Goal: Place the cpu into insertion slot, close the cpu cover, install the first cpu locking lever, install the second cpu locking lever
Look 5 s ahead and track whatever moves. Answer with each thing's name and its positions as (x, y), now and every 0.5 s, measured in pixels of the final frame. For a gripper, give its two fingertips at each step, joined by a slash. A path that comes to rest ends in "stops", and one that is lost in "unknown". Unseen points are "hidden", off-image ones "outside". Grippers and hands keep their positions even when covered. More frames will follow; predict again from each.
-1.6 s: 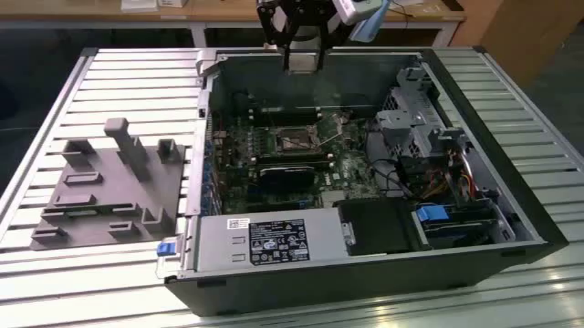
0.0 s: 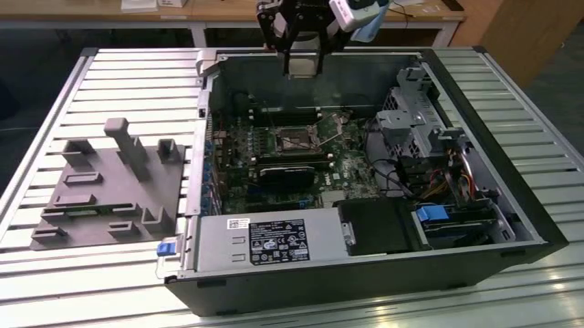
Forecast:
square silver CPU: (302, 67) (302, 70) (302, 73) (302, 76) (302, 79) (302, 82) (303, 86) (303, 90) stops
gripper: (315, 79)/(289, 79) (315, 80)/(289, 80) (315, 82)/(289, 82) (315, 85)/(289, 85) (315, 88)/(290, 89) (315, 92)/(290, 93) (316, 96)/(291, 96) (316, 99)/(291, 100) stops

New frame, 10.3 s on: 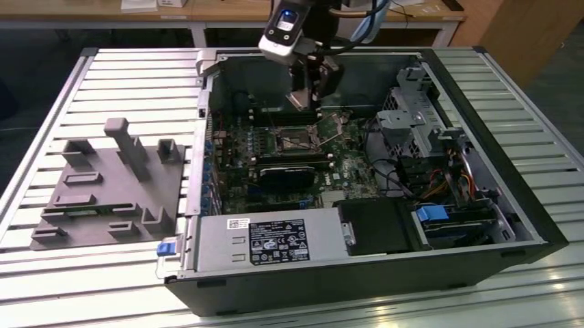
square silver CPU: (301, 98) (301, 100) (301, 101) (300, 102) (300, 105) (300, 108) (300, 112) (300, 115) (300, 117) stops
gripper: (313, 114)/(300, 99) (312, 115)/(301, 100) (311, 117)/(302, 100) (310, 118)/(303, 101) (309, 121)/(304, 104) (307, 124)/(304, 107) (307, 128)/(303, 111) (307, 130)/(303, 114) (306, 133)/(303, 116) stops

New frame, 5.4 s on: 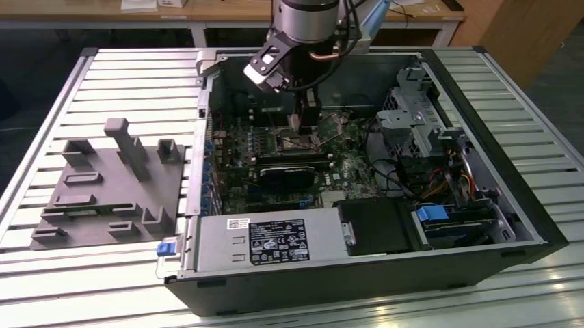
square silver CPU: (299, 122) (299, 124) (299, 126) (299, 128) (298, 129) (298, 130) (297, 131) stops
gripper: (305, 138)/(302, 121) (305, 139)/(301, 122) (305, 140)/(301, 123) (304, 142)/(301, 126) (303, 144)/(299, 127) (302, 144)/(298, 128) (301, 144)/(298, 128) stops

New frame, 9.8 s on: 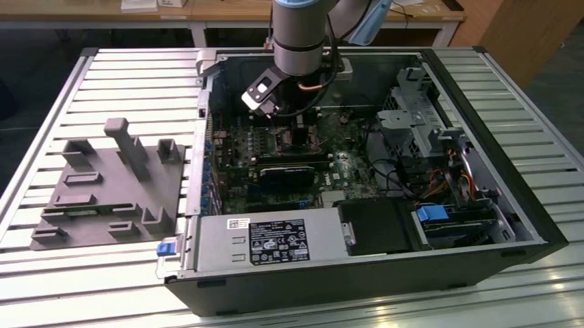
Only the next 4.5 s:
gripper: (298, 152)/(295, 134) (298, 151)/(295, 133) (298, 148)/(296, 130) (298, 148)/(296, 130) (298, 147)/(296, 132) (297, 143)/(296, 137) (297, 140)/(297, 140) (297, 140)/(297, 140) (297, 137)/(297, 137) (298, 133)/(298, 133)

